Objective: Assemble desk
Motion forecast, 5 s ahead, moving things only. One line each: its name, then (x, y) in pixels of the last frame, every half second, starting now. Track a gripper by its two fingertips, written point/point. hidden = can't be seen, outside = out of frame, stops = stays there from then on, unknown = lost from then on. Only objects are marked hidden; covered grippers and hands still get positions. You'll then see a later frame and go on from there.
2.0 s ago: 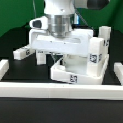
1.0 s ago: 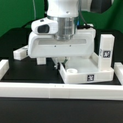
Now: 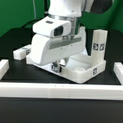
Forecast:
white square tabletop: (67, 63) (62, 63) (61, 67) (74, 72) (78, 73) (81, 74) (85, 74) stops
white tagged table leg: (35, 55) (34, 55) (32, 55) stops
white tagged table leg: (99, 47) (90, 46) (85, 46) hidden hidden hidden hidden (109, 50) stops
white tagged table leg: hidden hidden (40, 44) (49, 47) (52, 48) (55, 48) (58, 48) stops
gripper: (59, 71)/(60, 71) (63, 73)/(63, 73) (63, 77)/(63, 76) (87, 84)/(87, 83) (86, 85)/(86, 84) (89, 86)/(89, 85) (92, 85)/(92, 81) (89, 73)/(89, 59) (78, 59)/(80, 47) (69, 56)/(79, 44) (64, 54)/(80, 46)

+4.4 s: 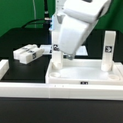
gripper: (75, 58)/(81, 46) (64, 54)/(79, 46) (46, 48)/(67, 40) (33, 47)/(54, 39) (16, 42)/(38, 35) (9, 41)/(31, 35) (5, 38)/(26, 39) (3, 40)/(22, 42) (7, 44)/(23, 46) (10, 45)/(25, 47) (15, 47)/(30, 49)

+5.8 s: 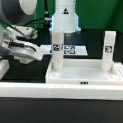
white tagged table leg: (32, 55) (32, 55) (32, 55) (34, 56) (31, 51) (28, 46) (25, 44) (21, 47) (29, 46) (39, 43) (50, 40)
gripper: (17, 54)/(32, 57) (19, 56)/(34, 59) (22, 58)/(34, 60) (26, 59)/(33, 60) (22, 54)/(30, 55) (19, 44)/(27, 44) (14, 46)/(23, 46) (11, 43)/(20, 43) (14, 40)/(25, 41) (20, 38)/(31, 39) (44, 25)/(56, 25)

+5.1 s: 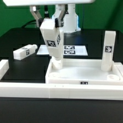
white tagged table leg: (52, 39) (60, 43) (85, 46) (100, 45) (103, 46) (116, 47) (120, 48) (121, 48) (121, 49) (120, 50) (119, 52)
gripper: (44, 26)/(56, 26) (49, 26)/(61, 26) (79, 28)/(92, 27) (92, 27)/(106, 27) (98, 28)/(112, 27) (113, 28)/outside (115, 31)/outside (121, 31)/outside (119, 31)/outside (118, 32)/outside (115, 34)/outside

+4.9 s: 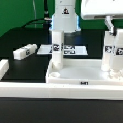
white tagged table leg: (119, 51) (118, 53) (118, 56) (117, 57) (117, 57) stops
gripper: (116, 34)/outside (115, 35)/outside (115, 38)/outside (114, 40)/outside (114, 40)/outside (108, 40)/outside (107, 33)/outside (105, 29)/outside (103, 34)/outside (102, 37)/outside (103, 38)/outside

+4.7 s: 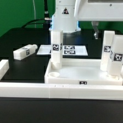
white tagged table leg: (117, 57) (116, 57) (115, 57) (115, 57) (114, 57) (114, 58) (115, 59) stops
gripper: (102, 38)/outside (108, 39)/outside (111, 39)/outside (111, 39)/outside (112, 38)/(122, 41) (112, 39)/(119, 43) (112, 39)/(121, 44) (107, 39)/outside (104, 41)/outside (105, 43)/outside (106, 44)/outside

